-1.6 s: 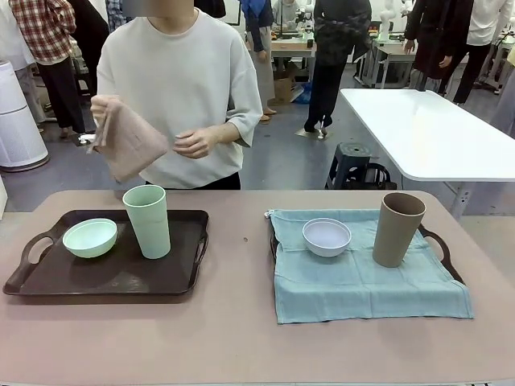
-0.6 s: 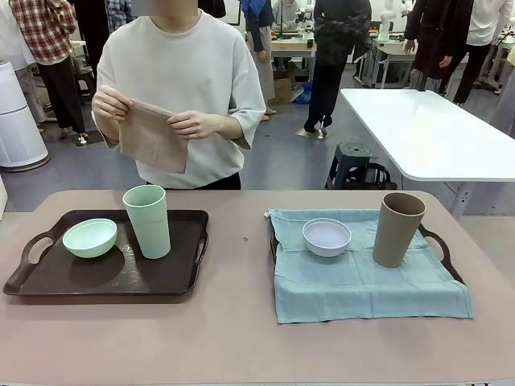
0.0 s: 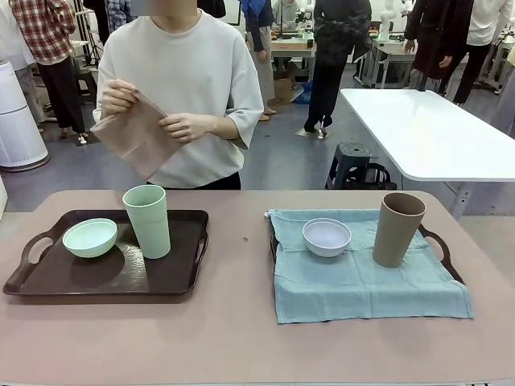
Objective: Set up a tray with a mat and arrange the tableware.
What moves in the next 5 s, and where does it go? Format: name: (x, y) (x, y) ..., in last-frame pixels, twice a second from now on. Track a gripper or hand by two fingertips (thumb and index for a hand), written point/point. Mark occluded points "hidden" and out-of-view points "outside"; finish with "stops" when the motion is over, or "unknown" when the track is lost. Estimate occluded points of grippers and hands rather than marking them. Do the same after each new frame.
pink cloth mat: (138, 133) (141, 139) (144, 144) (147, 149) (151, 151) (151, 146) (144, 134) (141, 129) (146, 134) (152, 140) (163, 137)
hand on the left: (131, 90)/(137, 90) (136, 98)/(142, 97) (141, 106)/(147, 104) (142, 112)/(148, 111) (120, 113)/(127, 115) (82, 100)/(89, 110) (67, 68)/(78, 78) (93, 43)/(97, 32) (127, 57)/(135, 45) (143, 75)/(151, 69) (140, 84)/(144, 89)
hand on the right: (167, 117)/(159, 122) (165, 115)/(158, 121) (164, 113)/(156, 119) (164, 112)/(156, 118) (179, 114)/(171, 119) (211, 113)/(203, 118) (212, 124)/(206, 128) (201, 142)/(196, 146) (177, 114)/(171, 119) (153, 79)/(146, 80) (155, 76)/(148, 77)
robot's left gripper: outside outside (2, 150)/outside (2, 151)/outside (26, 164)/outside (48, 177)/(14, 182) (59, 200)/(26, 201) (62, 197)/(29, 198) (62, 198)/(29, 199) (68, 200)/(37, 200) (69, 204)/(39, 204)
robot's right gripper: outside (476, 170)/(466, 149) (373, 182)/(359, 184) (367, 182)/(356, 183) (346, 178)/(336, 188) (252, 193)/(245, 211) (205, 196)/(205, 216) (194, 195)/(190, 212) (193, 194)/(188, 212) (188, 193)/(183, 213) (175, 206)/(168, 226)

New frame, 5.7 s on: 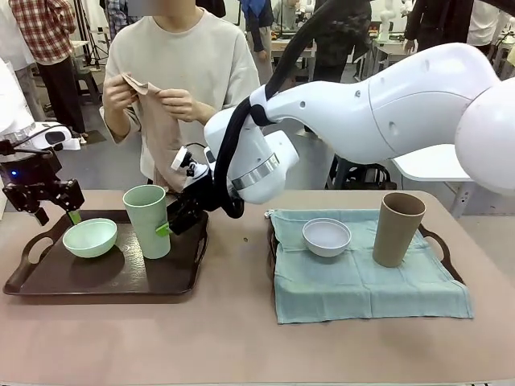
pink cloth mat: (163, 137) (154, 138) (147, 141) (150, 143) (152, 149) (144, 117) (142, 100) (147, 107) (132, 133) (124, 194) (113, 240)
green bowl: (90, 238) (90, 238) (90, 238) (90, 238) (94, 237) (92, 238) (81, 229) (56, 199) (43, 184) stops
green cup: (149, 221) (147, 222) (146, 222) (146, 222) (145, 222) (147, 216) (148, 197) (145, 157) (138, 141) stops
hand on the left: (126, 77)/(131, 87) (132, 83)/(137, 88) (136, 90)/(139, 94) (140, 98)/(143, 101) (125, 105)/(128, 110) (83, 53)/(87, 59) (59, 27)/(64, 32) (62, 35)/(67, 41) (35, 66)/(39, 74) (20, 168)/(18, 177) (11, 230)/(7, 241)
hand on the right: (163, 91)/(155, 94) (155, 89)/(146, 93) (150, 93)/(141, 95) (154, 100)/(144, 104) (179, 112)/(171, 116) (203, 63)/(195, 67) (219, 38)/(210, 41) (224, 45)/(214, 49) (211, 85)/(204, 90) (199, 170)/(198, 179) (187, 220)/(192, 240)
robot's left gripper: (73, 222)/(44, 223) (80, 231)/(52, 231) (88, 237)/(61, 239) (88, 239)/(65, 241) (79, 242)/(77, 242) (76, 240)/(75, 240) (63, 239)/(62, 239) (33, 203)/(31, 203) (14, 181)/(12, 181) (19, 187)/(17, 187) (19, 187)/(17, 187)
robot's right gripper: (171, 209)/(162, 229) (161, 222)/(152, 243) (158, 226)/(149, 247) (153, 230)/(147, 246) (153, 230)/(147, 246) (148, 238)/(148, 239) (157, 210)/(151, 229) (155, 170)/(148, 190) (149, 154)/(141, 175) stops

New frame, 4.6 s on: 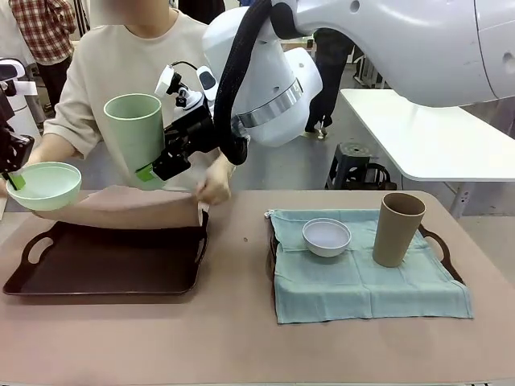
pink cloth mat: (122, 208) (110, 247) (105, 270) (106, 270) (108, 266) stops
green bowl: (43, 186) (43, 186) (43, 186) (43, 186) (43, 186) (43, 186) (43, 186) (45, 189) (55, 203) (69, 215) (76, 225)
green cup: (138, 141) (138, 141) (138, 141) (138, 141) (138, 141) (138, 141) (138, 141) (139, 145) (144, 165) (144, 192) (146, 208)
hand on the left: (18, 191)/(14, 201) (9, 239)/(5, 251) (14, 245)/(7, 268) (63, 211)/(51, 219) (89, 196)/(80, 203) (127, 190)/(119, 198) outside outside outside outside outside
hand on the right: (197, 188)/(197, 199) (184, 228)/(190, 250) (179, 244)/(192, 265) (194, 206)/(207, 214) (213, 197)/(216, 202) (242, 190)/(249, 196) (242, 191)/(247, 199) (242, 191)/(248, 199) outside outside outside
robot's left gripper: (19, 187)/(17, 187) (19, 187)/(17, 187) (19, 187)/(17, 187) (19, 187)/(17, 187) (19, 187)/(17, 187) (19, 187)/(17, 187) (19, 187)/(17, 187) (19, 187)/(17, 187) (27, 201)/(25, 201) (47, 217)/(46, 217) (55, 228)/(53, 229)
robot's right gripper: (150, 154)/(142, 176) (150, 154)/(142, 176) (150, 155)/(142, 176) (150, 155)/(142, 176) (150, 155)/(142, 176) (150, 155)/(142, 176) (150, 155)/(142, 176) (150, 156)/(142, 177) (153, 175)/(147, 194) (149, 204)/(144, 223) (151, 216)/(147, 235)

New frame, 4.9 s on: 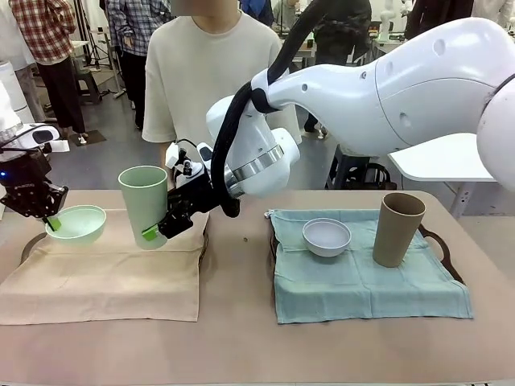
green bowl: (76, 224) (77, 227) (86, 233) (92, 238) stops
green cup: (146, 207) (148, 214) (151, 221) (153, 227) (157, 229) (162, 229) stops
robot's left gripper: (54, 228)/(53, 228) (55, 229)/(53, 229) (65, 234)/(63, 234) (73, 241)/(71, 241) (87, 237)/(54, 238) (80, 237)/(57, 237) (71, 210)/(35, 209) (72, 202)/(37, 199) (105, 176)/(68, 169) (126, 179)/(87, 171) (123, 176)/(84, 168)
robot's right gripper: (151, 216)/(147, 235) (151, 219)/(147, 237) (155, 230)/(152, 249) (159, 235)/(156, 254) (162, 232)/(160, 256) (164, 227)/(161, 250) (196, 217)/(188, 233) (223, 208)/(209, 223) (297, 190)/(269, 204) (329, 151)/(290, 172) (333, 147)/(293, 167)

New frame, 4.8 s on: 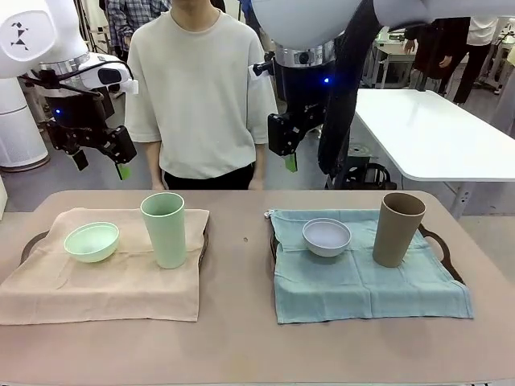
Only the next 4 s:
robot's left gripper: (123, 177)/(85, 168) (123, 177)/(85, 168) (123, 177)/(85, 169) (110, 184)/(69, 186) (105, 168)/(69, 181) (39, 135)/(15, 165) (21, 136)/outside outside outside
robot's right gripper: (331, 149)/(292, 169) (332, 147)/(293, 167) (332, 147)/(293, 167) (386, 164)/(342, 172) (424, 168)/(384, 162) (503, 154)/(482, 123) outside/(507, 136) outside outside

